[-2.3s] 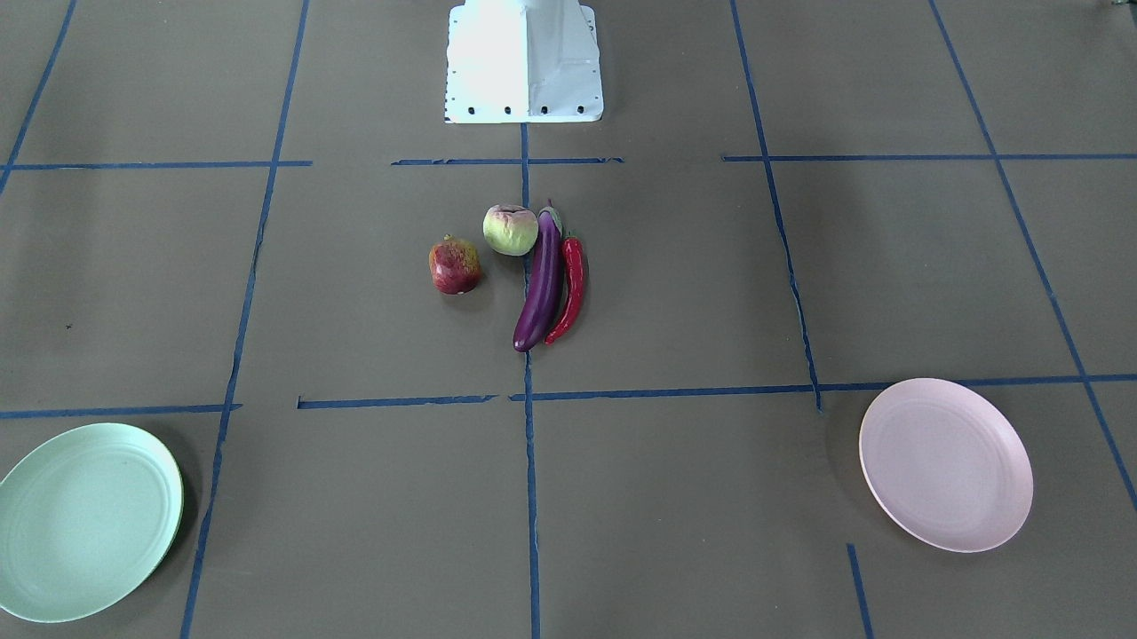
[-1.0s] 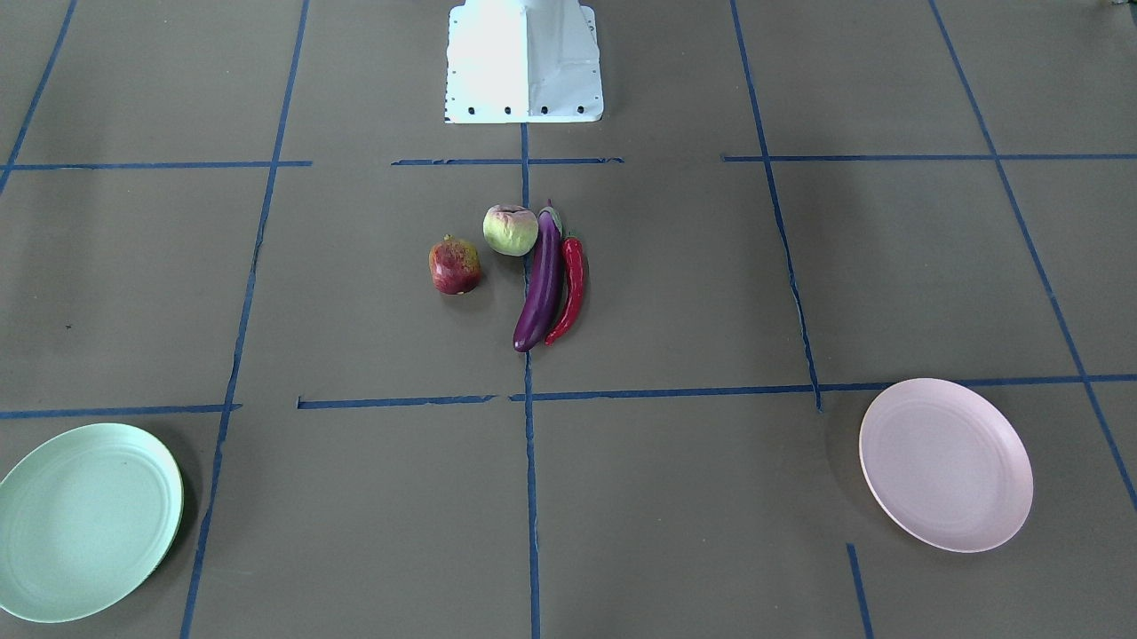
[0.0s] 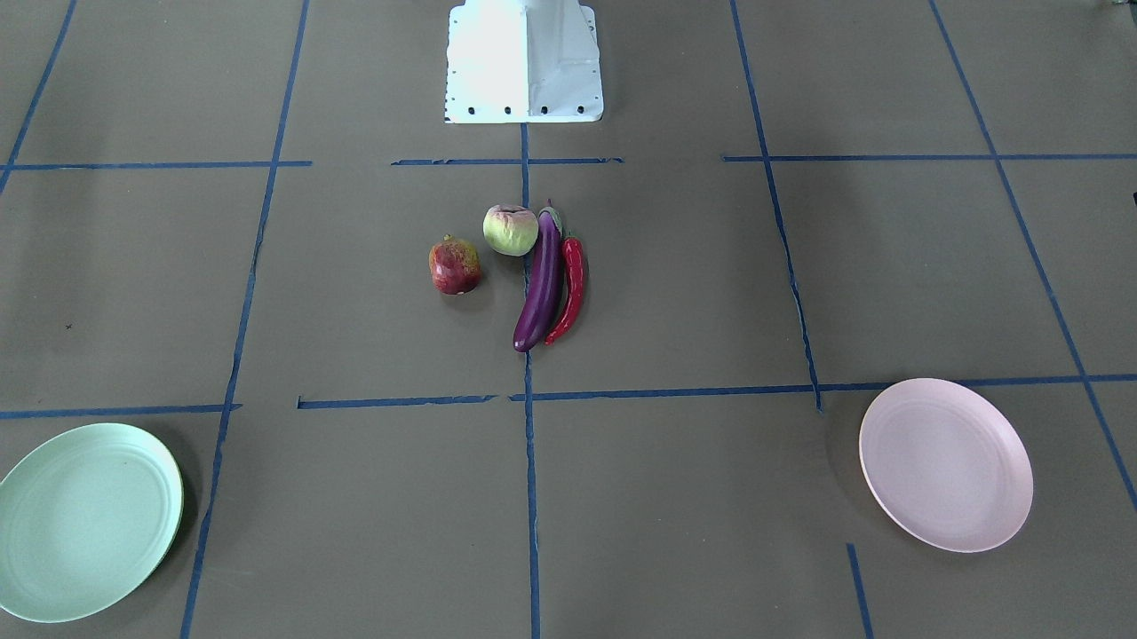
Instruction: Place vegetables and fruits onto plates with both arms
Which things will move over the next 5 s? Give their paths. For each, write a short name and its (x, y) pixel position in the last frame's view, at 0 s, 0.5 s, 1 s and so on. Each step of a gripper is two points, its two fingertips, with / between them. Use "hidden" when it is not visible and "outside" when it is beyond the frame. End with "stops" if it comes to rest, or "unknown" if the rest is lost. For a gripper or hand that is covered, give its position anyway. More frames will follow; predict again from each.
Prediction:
red pomegranate: (455, 266) (455, 266) (455, 266) (455, 266) (455, 266) (455, 266) (454, 266) (435, 273) (264, 349) (114, 421) (82, 470)
robot's left gripper: outside outside outside/(1126, 208) outside/(1107, 211) outside/(1099, 203) outside/(1088, 186) outside/(1083, 183) outside/(1077, 181) (1131, 199)/(1072, 181) (1031, 215)/(977, 192) (814, 240)/(756, 223)
robot's right gripper: outside outside (154, 252)/(89, 264) (415, 240)/(353, 247) (490, 243)/(428, 245) (494, 267)/(432, 266) (480, 272)/(421, 268) (475, 269)/(421, 265) (378, 313)/(316, 304) (136, 433)/(62, 422) (52, 493)/outside

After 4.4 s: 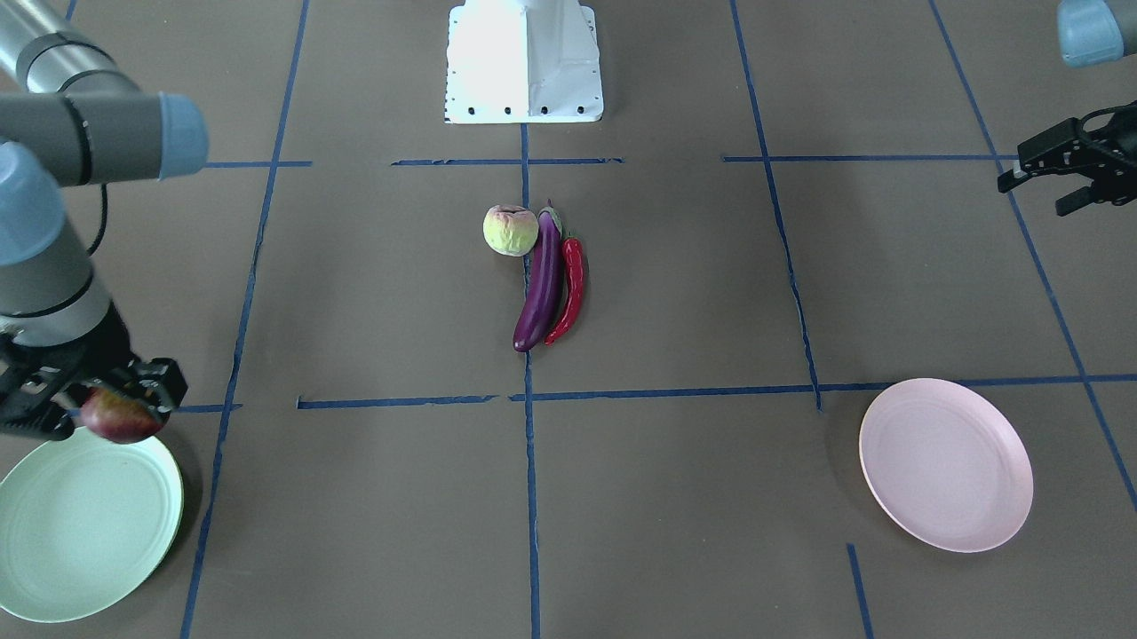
red pomegranate: (119, 414) (87, 463) (56, 512) (24, 561) stops
pale green peach: (510, 229) (510, 229) (510, 229) (510, 229) (508, 227) (505, 226) (502, 222) (499, 216) stops
purple eggplant: (540, 280) (540, 280) (540, 280) (540, 280) (538, 280) (535, 280) (633, 340) (763, 420) (894, 500) (923, 511) (952, 521)
robot's left gripper: (1054, 210)/(999, 189) (852, 238)/(794, 219) (656, 252)/(596, 242) (598, 278)/(538, 268) (564, 297)/(508, 289) (552, 300)/(515, 295) (543, 321)/(519, 319) (685, 419)/(659, 422) (908, 514)/(881, 519) (1027, 544)/(997, 551) (1046, 537)/(978, 553)
robot's right gripper: (166, 411)/(92, 399) (55, 491)/outside (66, 486)/outside (97, 456)/(15, 460) (105, 447)/(24, 453) (110, 441)/(30, 447) (189, 380)/(120, 383) (386, 271)/(327, 271) (488, 217)/(435, 210) (509, 205)/(455, 193) (516, 209)/(463, 196)

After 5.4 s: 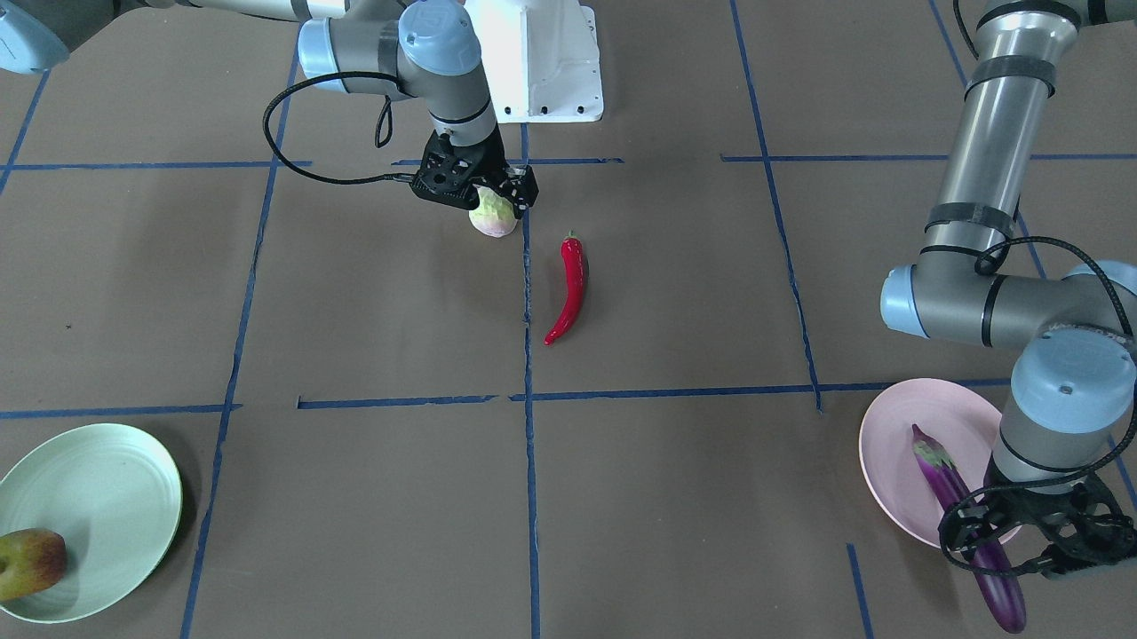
pale green peach: (494, 211) (471, 228) (354, 312) (214, 404) (75, 496) (57, 510) stops
red chili pepper: (570, 291) (570, 291) (570, 291) (570, 291) (570, 291) (577, 291) (584, 290) (592, 289) (783, 391) (913, 473) (910, 499)
robot's left gripper: (1044, 536)/(968, 554) (937, 517)/(866, 531) (718, 403)/(656, 403) (619, 334)/(561, 326) (598, 316)/(539, 310) (592, 301)/(539, 296) (579, 293)/(567, 292) (592, 281)/(579, 281) (797, 385)/(784, 389) (968, 484)/(955, 488) (1000, 486)/(946, 500)
robot's right gripper: (520, 215)/(469, 202) (507, 226)/(466, 216) (339, 340)/(292, 326) (112, 476)/(53, 459) (85, 509)/(20, 491) (95, 510)/(16, 491) (98, 509)/(18, 490) (94, 509)/(14, 490) (117, 471)/(39, 458) (154, 427)/(78, 421) (141, 397)/(67, 393)

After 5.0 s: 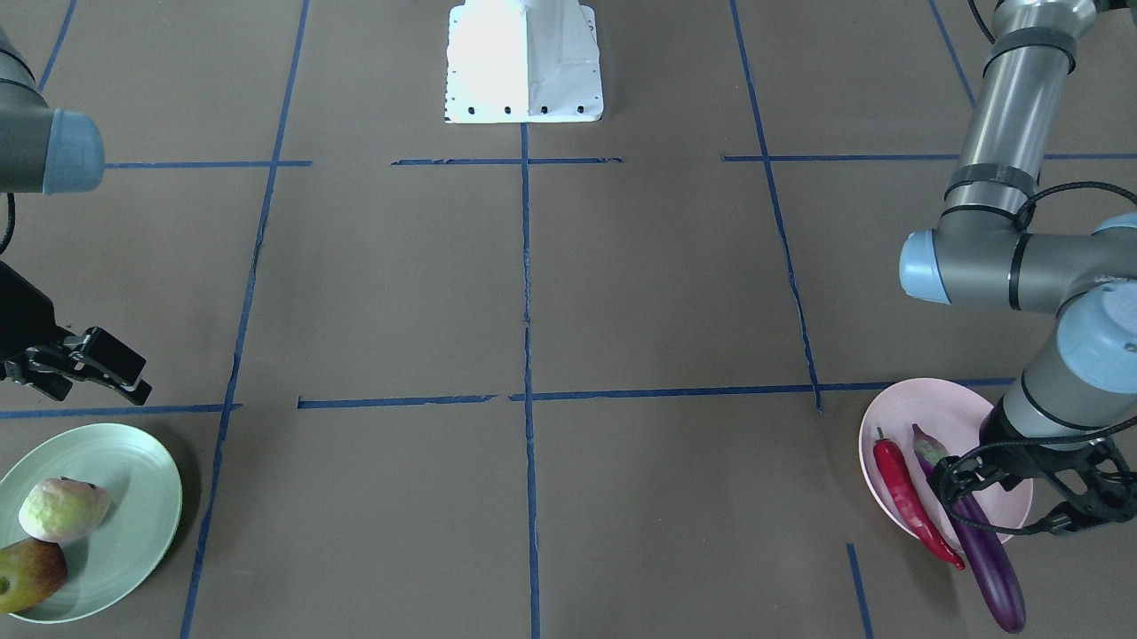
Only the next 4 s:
robot's left gripper: (997, 487)/(947, 501) (1051, 431)/(983, 437) outside outside outside outside outside outside outside
robot's right gripper: (144, 397)/(71, 394) (19, 398)/outside outside outside outside outside outside stops

